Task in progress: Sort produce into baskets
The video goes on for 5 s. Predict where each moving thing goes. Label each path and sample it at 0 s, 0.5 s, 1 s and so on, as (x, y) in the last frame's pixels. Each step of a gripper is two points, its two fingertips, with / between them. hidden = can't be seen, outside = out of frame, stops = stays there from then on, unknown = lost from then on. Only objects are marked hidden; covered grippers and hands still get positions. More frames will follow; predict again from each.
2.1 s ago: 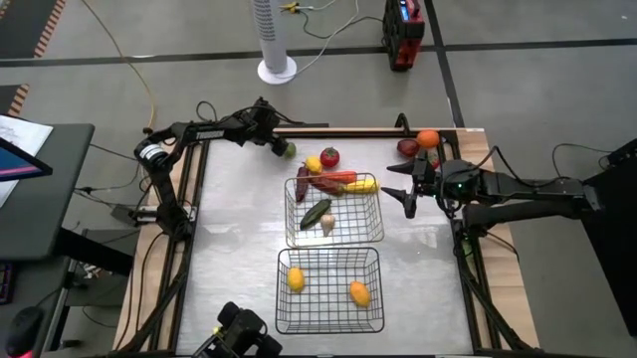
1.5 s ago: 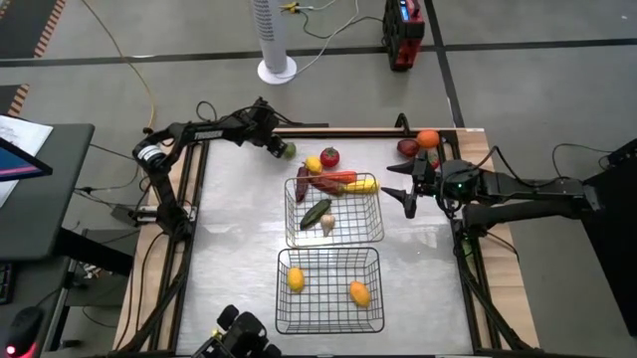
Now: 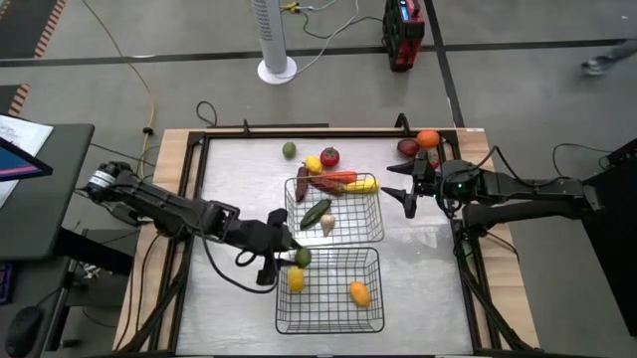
dark green lime: (303, 258) (321, 269) (340, 280) stops
robot's left gripper: (302, 250)/(299, 265) (308, 240)/(306, 261) (294, 173)/(299, 193) (276, 146)/(282, 163) (269, 138)/(275, 153) (285, 140)/(287, 155) (290, 141)/(293, 156) (287, 142)/(290, 157) (286, 147)/(288, 154) (286, 148)/(288, 156) (284, 146)/(287, 159)

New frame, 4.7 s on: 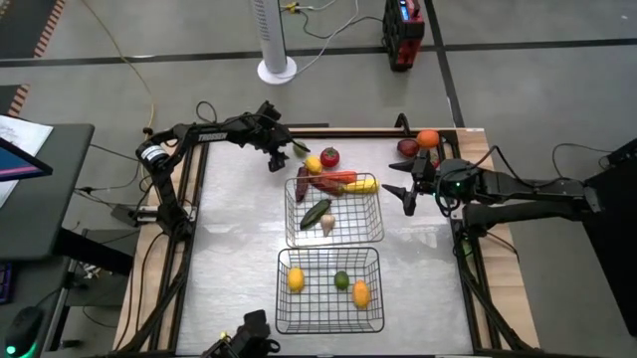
robot's left gripper: (285, 146)/(288, 158) (286, 141)/(288, 155) (287, 138)/(287, 153) (287, 143)/(285, 156) (281, 143)/(280, 156) (291, 143)/(293, 158) (303, 165)/(305, 182) (306, 179)/(307, 196) (294, 175)/(296, 192) (280, 173)/(284, 189) (280, 173)/(283, 190)
robot's right gripper: (382, 186)/(390, 166) (382, 186)/(390, 166) (382, 186)/(390, 166) (380, 185)/(388, 165) (379, 183)/(387, 163) (384, 182)/(392, 163) (391, 181)/(396, 163) (383, 186)/(385, 168) (378, 194)/(378, 177) (373, 197)/(373, 180) (369, 196)/(370, 181)

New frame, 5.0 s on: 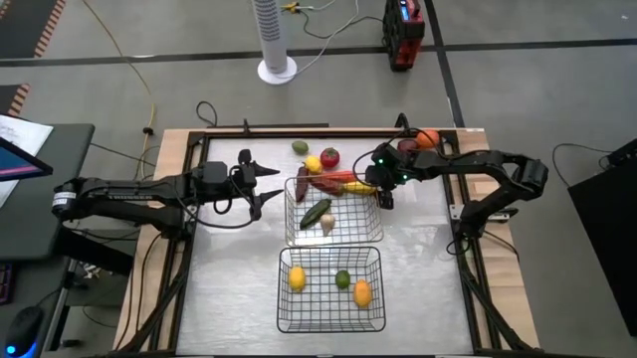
yellow corn cob: (361, 187) (360, 187) (369, 175) (373, 178) (374, 192) (375, 201) (375, 201) (377, 200) (375, 198) (373, 198) (380, 172)
robot's right gripper: (369, 196)/(370, 181) (372, 193)/(373, 185) (377, 185)/(379, 176) (383, 165)/(387, 156) (379, 175)/(383, 165) (386, 197)/(395, 186) (378, 207)/(388, 197) (373, 212)/(385, 197) (377, 210)/(387, 197) (378, 211)/(385, 202) (386, 185)/(396, 176)

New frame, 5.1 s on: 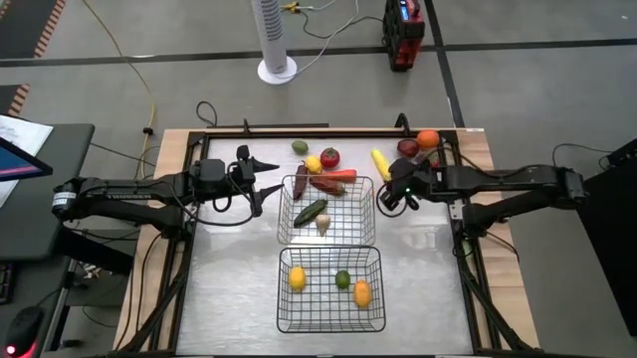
yellow corn cob: (382, 166) (370, 188) (359, 210) stops
robot's left gripper: (279, 168)/(284, 184) (279, 168)/(284, 185) (281, 151)/(286, 163) (287, 130)/(292, 140) (288, 128)/(288, 139) (291, 137)/(290, 148) (286, 127)/(287, 138) (287, 127)/(290, 140) (291, 148)/(295, 161) (293, 160)/(297, 174) (293, 162)/(297, 176)
robot's right gripper: (384, 182)/(393, 172) (363, 210)/(369, 193) (373, 178)/(383, 161) (368, 184)/(377, 167) (368, 176)/(377, 157) (369, 172)/(378, 156) (374, 167)/(383, 153) (383, 152)/(395, 139) (398, 158)/(408, 139) (406, 156)/(413, 135) (411, 163)/(418, 145)

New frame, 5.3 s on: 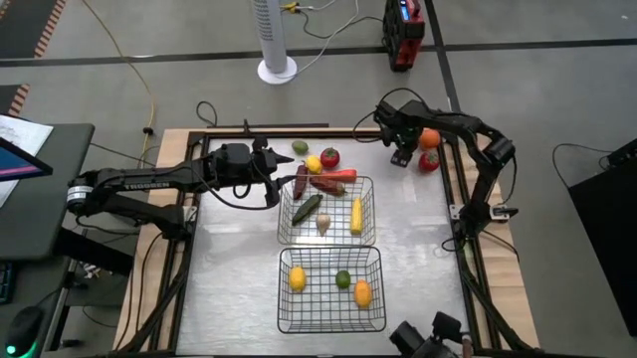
dark green lime: (342, 279) (342, 279) (342, 279) (341, 280) (334, 285) (324, 295) stops
dark red fruit: (408, 144) (376, 160) (365, 229) (353, 273) (351, 276) (341, 285) stops
robot's left gripper: (294, 161)/(297, 175) (291, 155)/(296, 169) (291, 155)/(297, 168) stops
robot's right gripper: (408, 157)/(415, 141) (376, 179)/(381, 160) (367, 268)/(359, 245) (361, 289)/(355, 262) (366, 256)/(362, 227) (385, 190)/(392, 167) (394, 170)/(409, 155) (401, 170)/(417, 156) (405, 165)/(422, 152) stops

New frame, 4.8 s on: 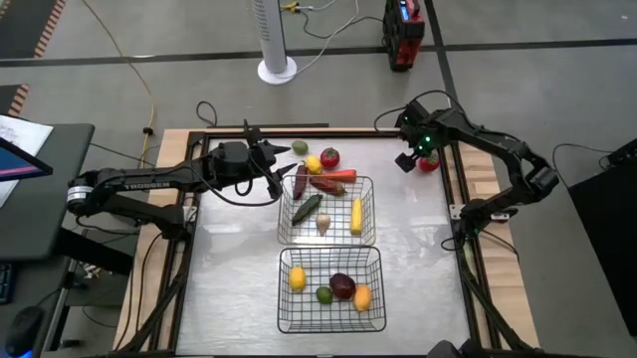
red pomegranate: (428, 161) (428, 161) (428, 161) (431, 168) (435, 176) (440, 190) (442, 196) (441, 195) (440, 193) stops
robot's right gripper: (404, 166)/(421, 153) (411, 167)/(429, 153) (417, 165)/(437, 153) (417, 174)/(436, 161) (417, 179)/(434, 165) (430, 187)/(443, 168) (429, 196)/(440, 176) (437, 203)/(449, 184) (437, 205)/(451, 187) (437, 206)/(450, 189) (434, 205)/(444, 189)

